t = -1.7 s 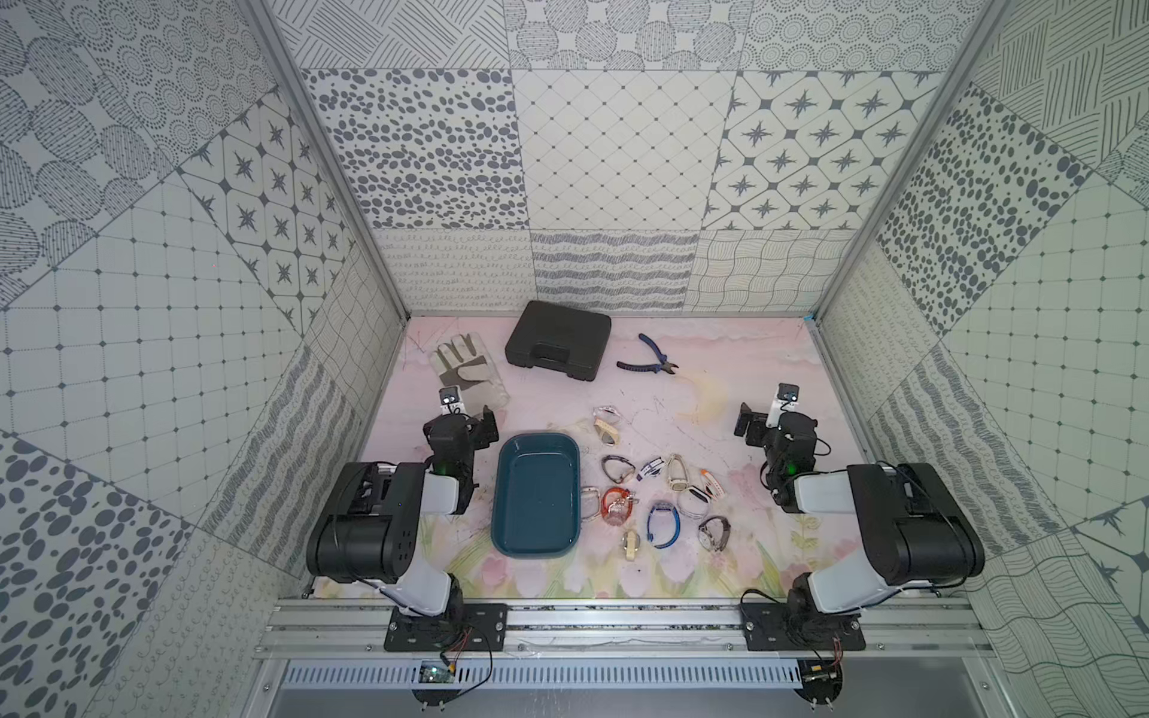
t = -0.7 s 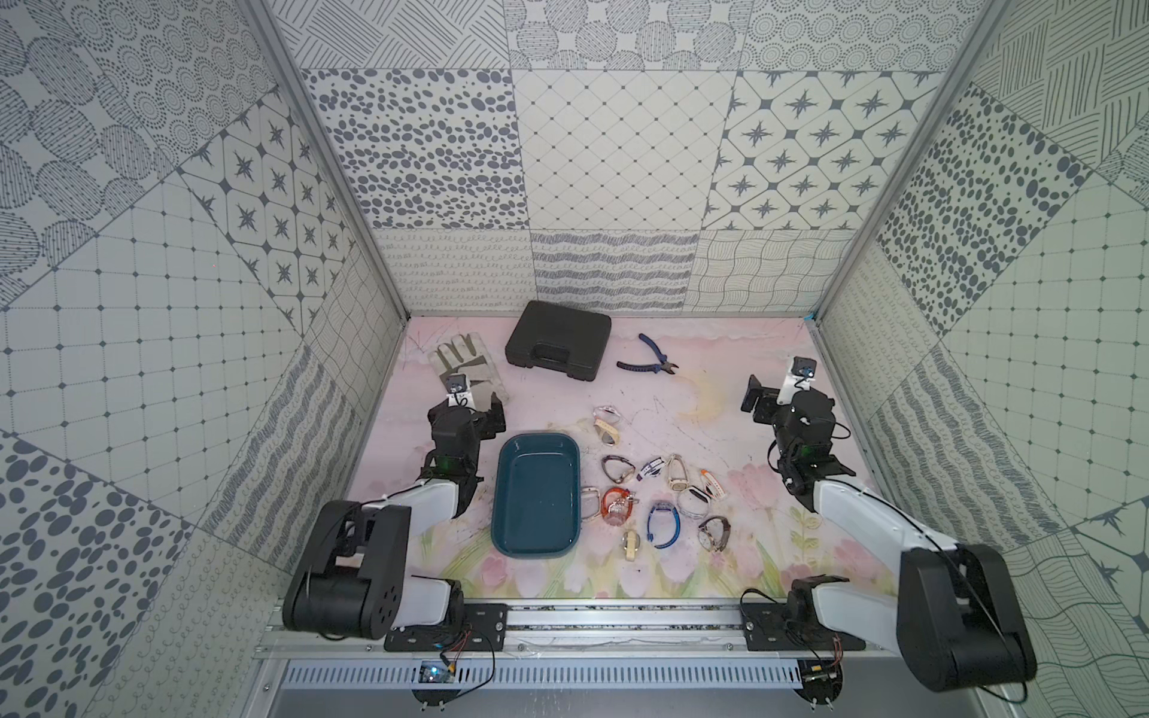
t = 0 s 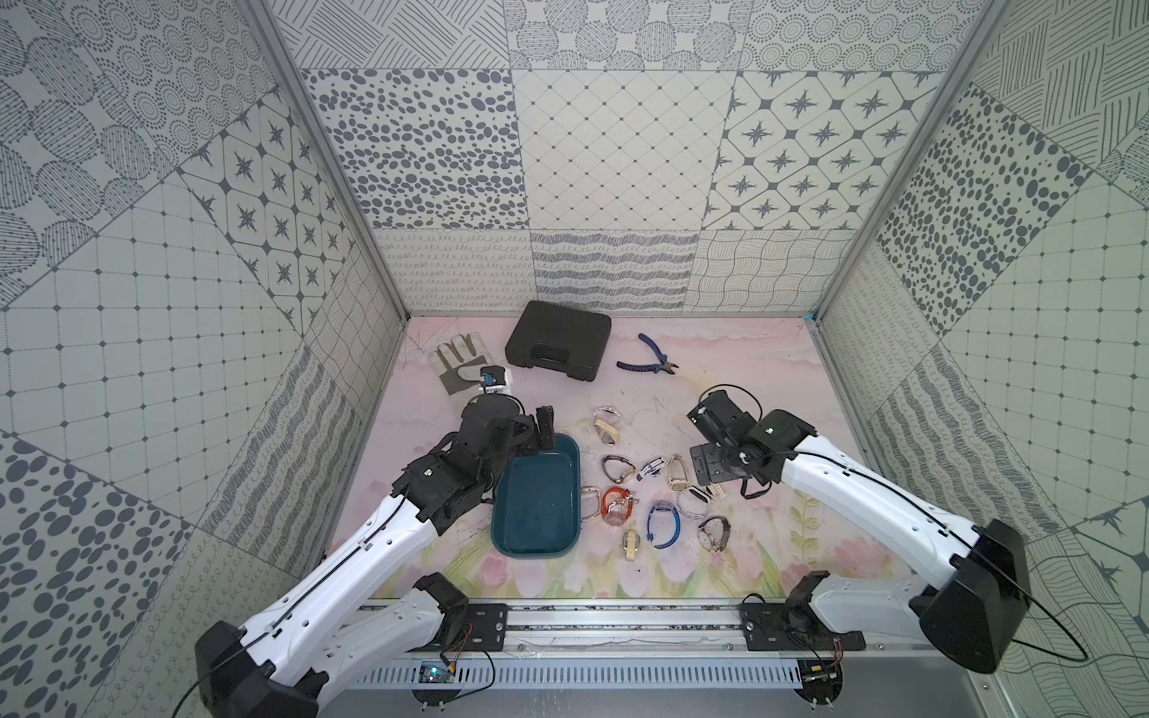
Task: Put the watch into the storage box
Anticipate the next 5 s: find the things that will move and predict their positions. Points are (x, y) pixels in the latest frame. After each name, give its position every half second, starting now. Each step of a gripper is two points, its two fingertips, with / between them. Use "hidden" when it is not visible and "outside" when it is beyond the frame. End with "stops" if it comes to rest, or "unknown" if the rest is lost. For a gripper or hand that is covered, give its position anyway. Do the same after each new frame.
white and orange watch: (709, 483) hidden hidden hidden hidden hidden (595, 474) (545, 490) (548, 501) stops
left gripper: (503, 409)/(546, 407) (518, 431)/(553, 434) (533, 453)/(559, 460) (533, 455)/(558, 462) (525, 453)/(550, 458) (523, 456)/(546, 462) (498, 453)/(520, 461) (471, 448)/(491, 456) (469, 449)/(490, 456) (470, 449)/(493, 455) (486, 449)/(506, 455)
right gripper: (693, 451)/(700, 483) (693, 472)/(708, 486) (693, 494)/(715, 490) (698, 495)/(716, 488) (703, 492)/(713, 488) (678, 475)/(686, 476) (599, 465)/(607, 473) (544, 480)/(554, 488) (544, 492)/(555, 499) (542, 491)/(558, 498) (560, 466)/(575, 478)

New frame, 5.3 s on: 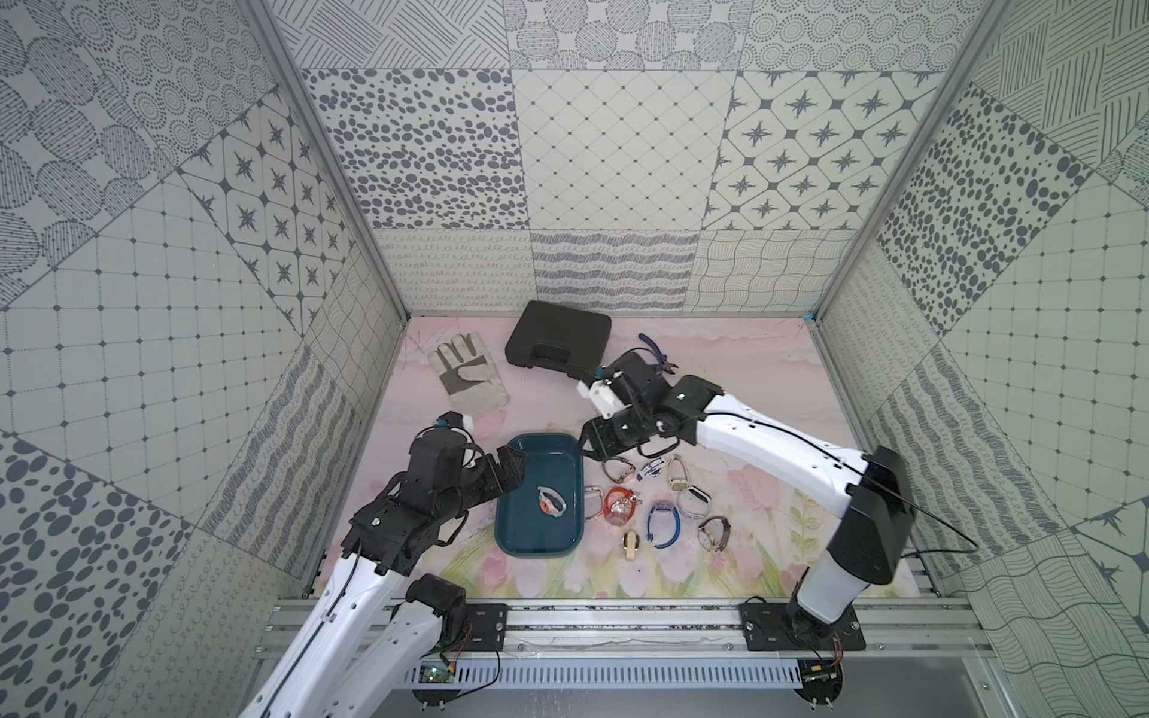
left gripper: (501, 449)/(521, 456) (576, 466)/(593, 467) (603, 469)/(620, 468) (597, 466)/(613, 461) (590, 457)/(606, 451) (588, 447)/(607, 442) (584, 439)/(605, 437) (585, 441)/(607, 441) (596, 454)/(617, 456) (594, 454)/(621, 452) (594, 449)/(618, 442)
right gripper: (582, 440)/(592, 458) (654, 438)/(665, 452) (674, 438)/(685, 452) (676, 441)/(688, 456) stops

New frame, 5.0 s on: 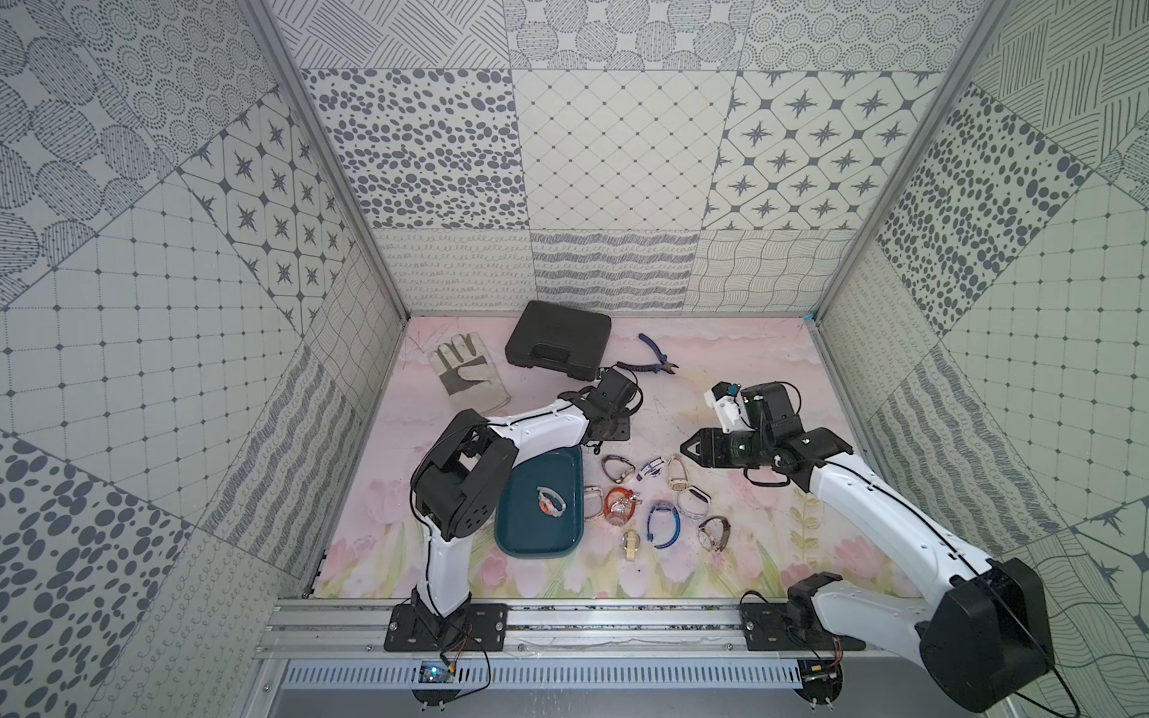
teal storage box: (540, 494) (540, 494) (540, 494) (540, 494) (540, 494) (540, 494) (540, 494) (549, 499) (566, 506) stops
left gripper: (594, 449)/(618, 442) (594, 443)/(614, 434) (591, 438)/(607, 431) (588, 432)/(599, 428) (568, 447)/(578, 445) (543, 468)/(554, 466) (544, 483)/(564, 488) (553, 482)/(571, 487) (560, 483)/(578, 488) (563, 473)/(583, 478) (522, 490)/(543, 484)

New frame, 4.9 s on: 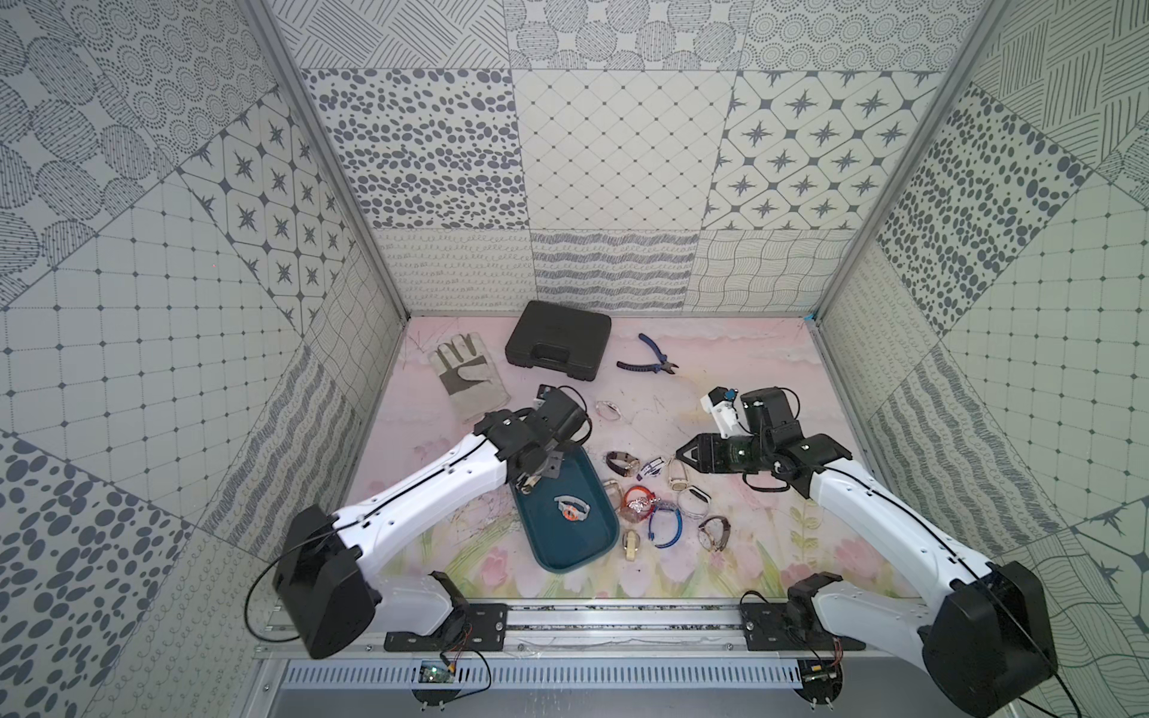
thin pale pink watch: (607, 411) (607, 411) (607, 411) (607, 411) (607, 411) (607, 411) (607, 411) (607, 411) (613, 412) (598, 421) (570, 458)
left gripper: (524, 485)/(546, 477) (512, 513)/(530, 508) (510, 502)/(532, 496) (515, 487)/(534, 489) (523, 470)/(535, 484) (523, 468)/(535, 484) (521, 468)/(534, 485) (521, 468)/(533, 485) (521, 468)/(533, 485) (523, 466)/(532, 483) (521, 471)/(517, 494)
right gripper: (675, 452)/(688, 467) (663, 458)/(677, 472) (663, 458)/(677, 472) (648, 440)/(658, 456) (624, 411)/(626, 429) (615, 403)/(616, 422) (613, 401)/(616, 420) (612, 406)/(614, 417) (617, 412)/(620, 421) (602, 420)/(608, 430) (568, 452)/(576, 461)

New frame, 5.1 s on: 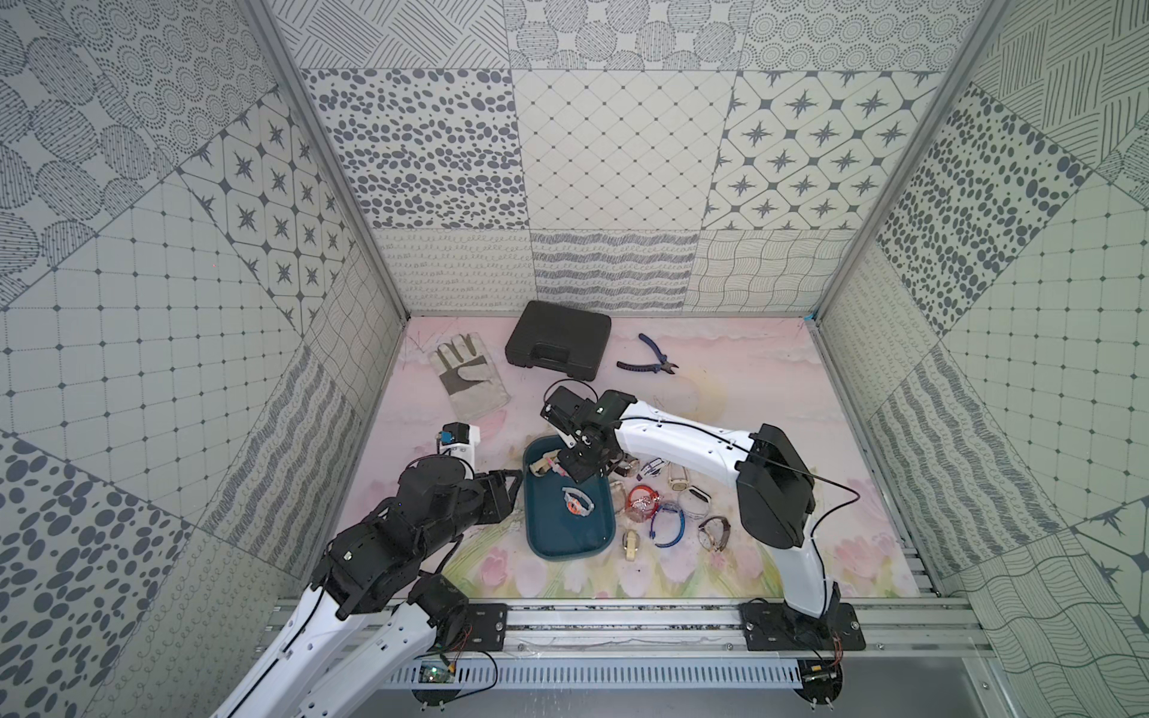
white and purple watch: (652, 467) (652, 467) (652, 467) (652, 467) (652, 467) (652, 467) hidden hidden hidden hidden (623, 460)
left gripper: (521, 472)/(513, 497) (519, 476)/(512, 501) (519, 476)/(512, 501) (531, 477)/(523, 501) (560, 479)/(552, 502) (641, 477)/(630, 501) (680, 485)/(664, 502) (669, 485)/(655, 497) (665, 485)/(651, 496) (659, 486)/(650, 494) (634, 463)/(626, 469)
right gripper: (560, 460)/(569, 468) (566, 463)/(574, 472) (569, 474)/(578, 481) (592, 458)/(610, 471) (663, 428)/(670, 445) (700, 440)/(709, 454) (717, 438)/(727, 452) stops

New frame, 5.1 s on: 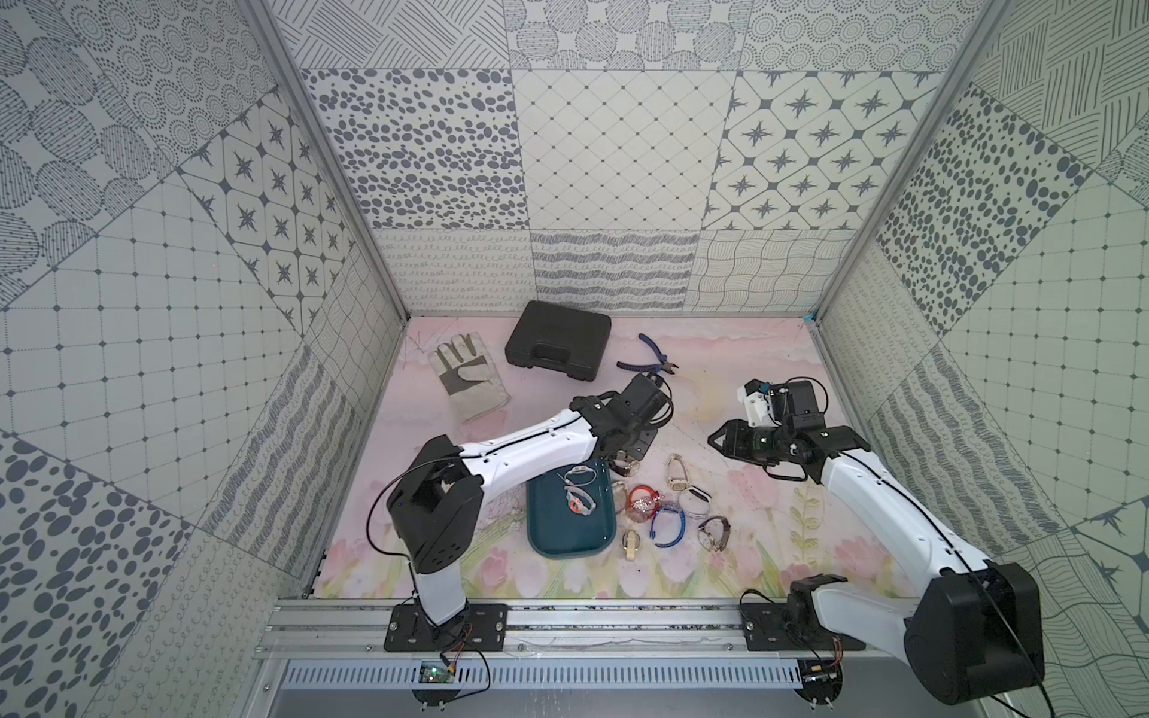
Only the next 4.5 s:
white and purple watch: (623, 460) (578, 477) (557, 513) stops
left gripper: (628, 458)/(619, 463) (576, 479)/(569, 486) (562, 512)/(553, 517) (562, 514)/(548, 520) (564, 503)/(545, 510) (560, 483)/(547, 497) (551, 470)/(544, 497) stops
right gripper: (707, 438)/(720, 452) (704, 438)/(716, 452) (700, 442)/(713, 456) (693, 446)/(706, 461) (682, 469)/(693, 487) (673, 500)/(680, 522) (663, 515)/(671, 538) (659, 516)/(670, 539) stops

